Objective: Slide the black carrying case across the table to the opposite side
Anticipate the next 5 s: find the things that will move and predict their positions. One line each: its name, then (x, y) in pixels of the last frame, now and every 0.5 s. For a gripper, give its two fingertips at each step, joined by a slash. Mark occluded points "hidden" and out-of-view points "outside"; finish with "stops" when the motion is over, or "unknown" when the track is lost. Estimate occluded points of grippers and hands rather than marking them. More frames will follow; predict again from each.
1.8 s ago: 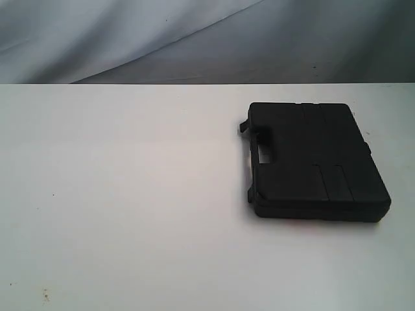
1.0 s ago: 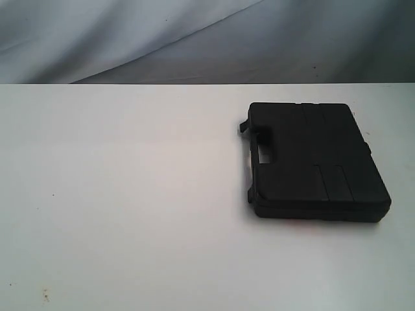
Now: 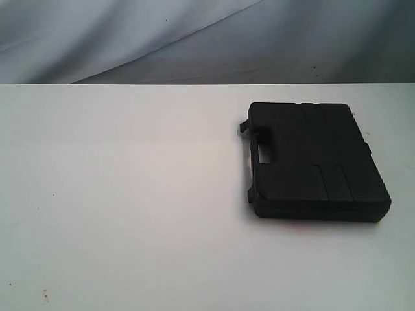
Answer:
black carrying case: (315, 162) (315, 162) (315, 162) (315, 162) (315, 162) (315, 162) (315, 162) (315, 162) (315, 162) (306, 162) (267, 155)
robot's right gripper: outside (369, 86)/(369, 86) (322, 91)/(322, 91) (286, 107)/(286, 107) (253, 135)/(253, 135) (242, 142)/(262, 143) (244, 152)/(264, 153) (243, 156)/(259, 157) (247, 158)/(255, 159) (236, 156)/(244, 157) (200, 151)/(207, 153)

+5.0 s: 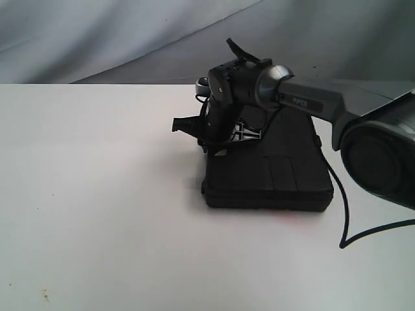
black carrying case: (267, 155) (257, 154) stops
robot's right gripper: (200, 151)/(207, 153) (190, 151)/(197, 152) (190, 151)/(198, 153) (178, 148)/(200, 152) (182, 133)/(204, 136) (181, 105)/(207, 107) (206, 108)/(219, 110) (293, 134)/(293, 134) (399, 144)/(399, 144) outside outside

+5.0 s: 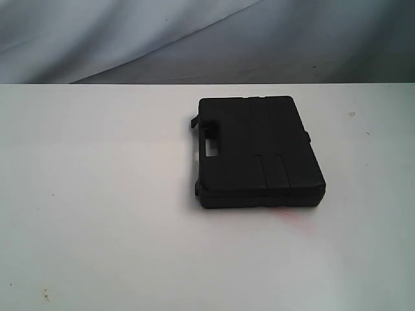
robot's left gripper: outside outside outside outside outside outside outside outside outside outside (83, 124)/(83, 124)

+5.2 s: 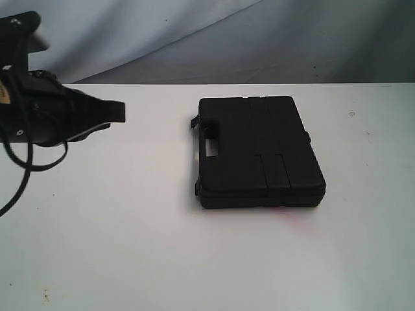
black carrying case: (259, 154) (259, 154) (259, 154) (259, 154) (259, 154) (259, 154) (259, 154) (253, 157) (249, 159) (243, 159) (223, 161)
robot's left gripper: (110, 121)/(110, 121) (141, 117)/(141, 117) (162, 111)/(162, 111) (182, 113)/(182, 113) (199, 121)/(199, 121) (189, 132)/(211, 132) (192, 143)/(212, 143) (197, 148)/(210, 149) (198, 148)/(205, 148) (193, 149)/(200, 149) (176, 151)/(183, 151)

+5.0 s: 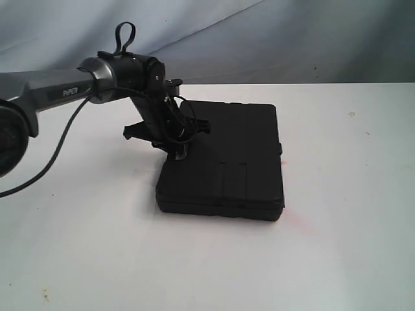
black carrying case: (223, 161) (178, 163) (147, 167) (123, 168) (110, 170) stops
robot's left gripper: (176, 151)/(183, 151) (131, 157)/(138, 157) (101, 161)/(109, 160) (78, 163)/(85, 163) (65, 165)/(73, 165) (64, 164)/(74, 164) (56, 157)/(79, 157) (43, 132)/(68, 133) (16, 113)/(44, 112) outside/(9, 131) outside

